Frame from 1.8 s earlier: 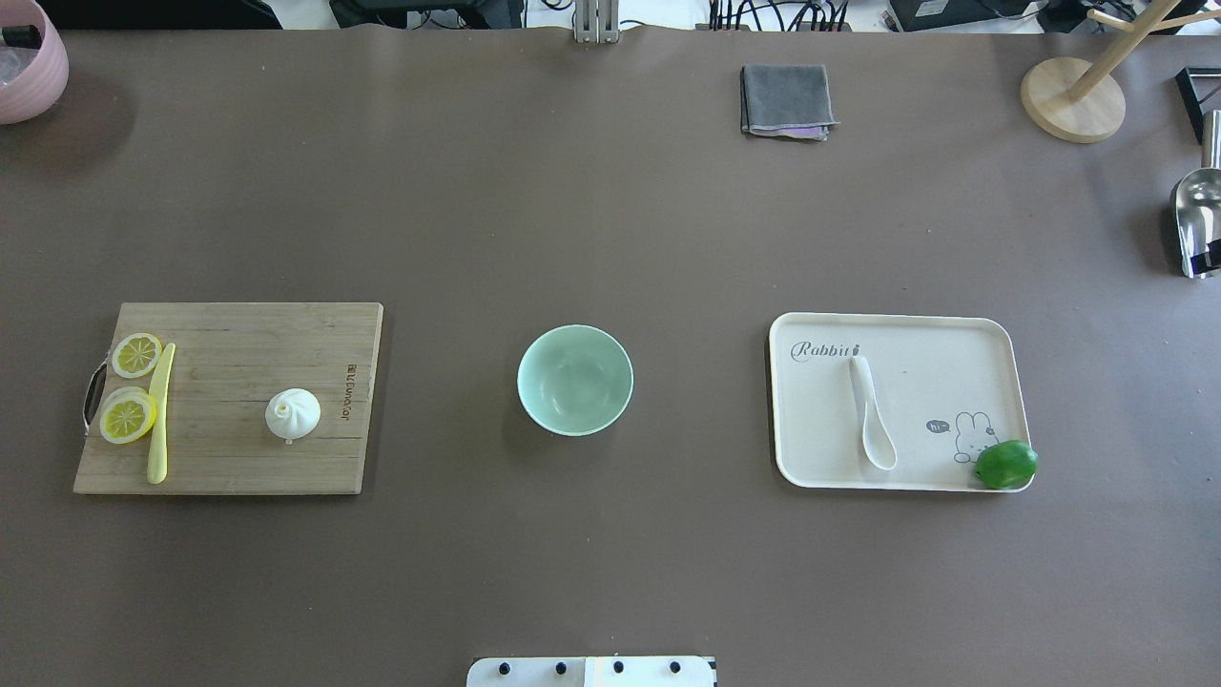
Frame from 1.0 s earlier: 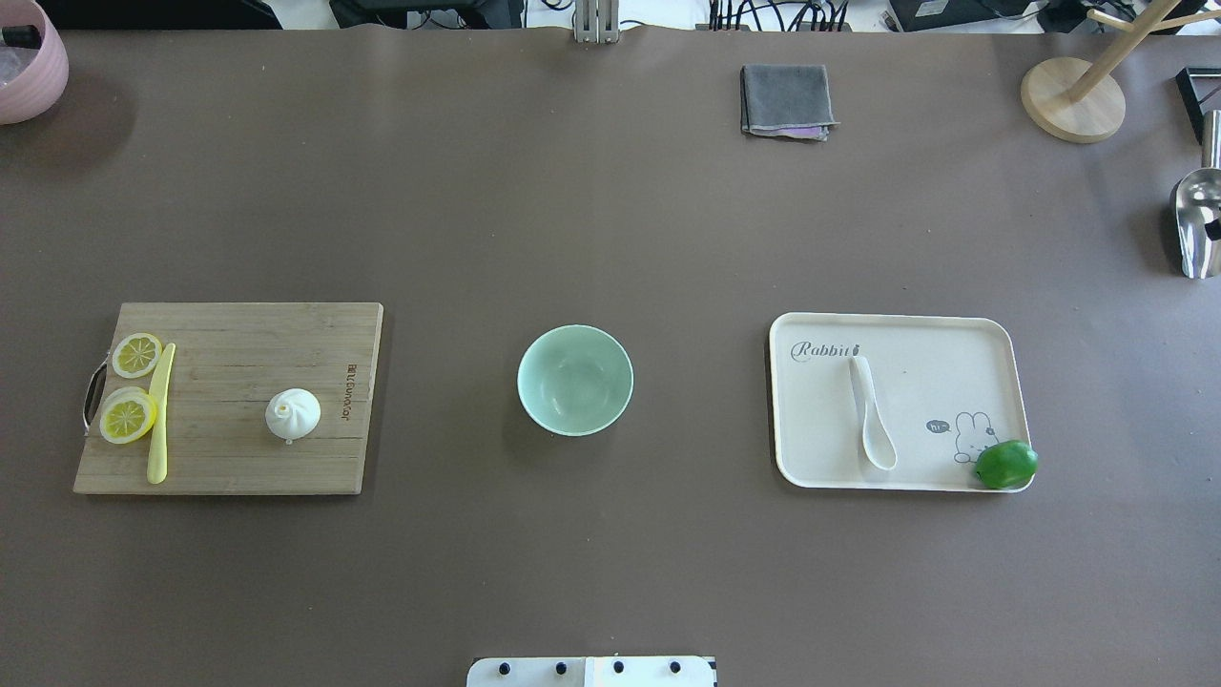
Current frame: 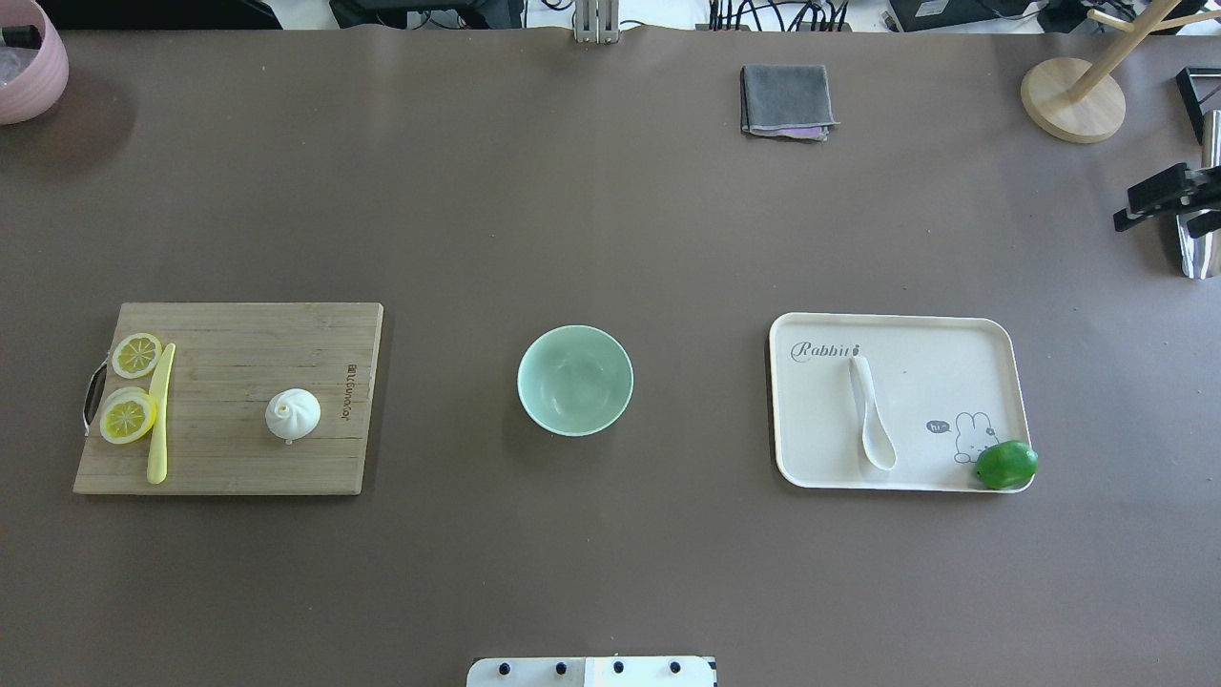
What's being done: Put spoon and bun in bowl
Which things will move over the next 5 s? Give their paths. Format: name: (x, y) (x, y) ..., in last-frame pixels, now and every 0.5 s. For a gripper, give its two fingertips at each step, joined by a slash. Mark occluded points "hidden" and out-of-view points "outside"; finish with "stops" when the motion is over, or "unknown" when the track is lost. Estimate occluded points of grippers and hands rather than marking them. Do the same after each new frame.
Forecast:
white ceramic spoon: (874, 414) (874, 414) (874, 414) (874, 414) (868, 415) (824, 407) (765, 399) (662, 385) (588, 365) stops
robot's left gripper: outside outside outside outside outside outside/(40, 262) (116, 296)/(191, 284) (175, 331)/(250, 319) (211, 350)/(285, 336) (235, 379)/(310, 365) (254, 425)/(326, 412)
robot's right gripper: (1118, 225)/(1186, 231) (912, 291)/(980, 306) (828, 363)/(895, 372) (832, 379)/(893, 385) (855, 391)/(869, 392) (839, 388)/(852, 389) (762, 370)/(774, 374) (649, 354)/(662, 361) (603, 337)/(614, 345) (592, 325)/(620, 345) (616, 300)/(681, 340)

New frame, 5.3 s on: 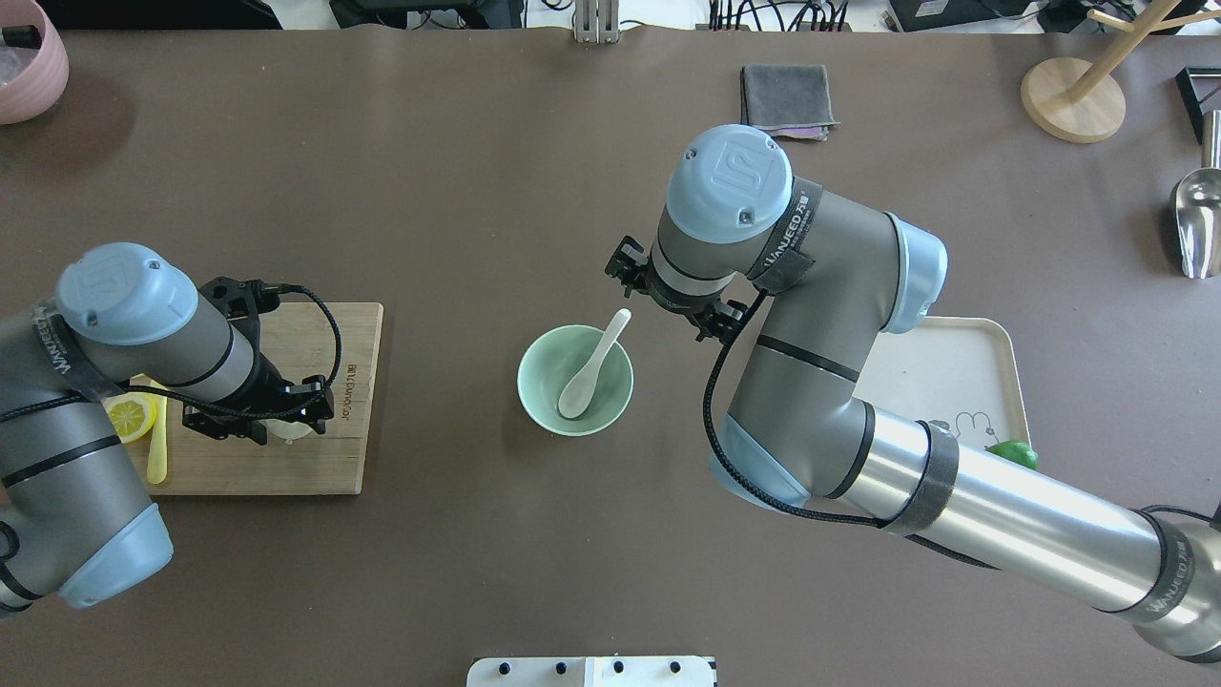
white steamed bun: (292, 412) (361, 406) (430, 400) (499, 393) (547, 402) (568, 405) stops
robot's left gripper: (265, 435)/(322, 425) (299, 432)/(316, 428) (388, 406)/(395, 404) (501, 408)/(506, 406) (560, 415)/(582, 404) (446, 411)/(516, 386) (266, 325)/(345, 328) (28, 239)/(110, 260) outside outside outside
robot's right gripper: (632, 293)/(697, 332) (652, 275)/(717, 315) (698, 254)/(765, 293) (741, 260)/(810, 296) (764, 268)/(835, 300) (818, 252)/(891, 276) (937, 227)/(1015, 239) (1088, 200)/(1169, 200) outside outside outside

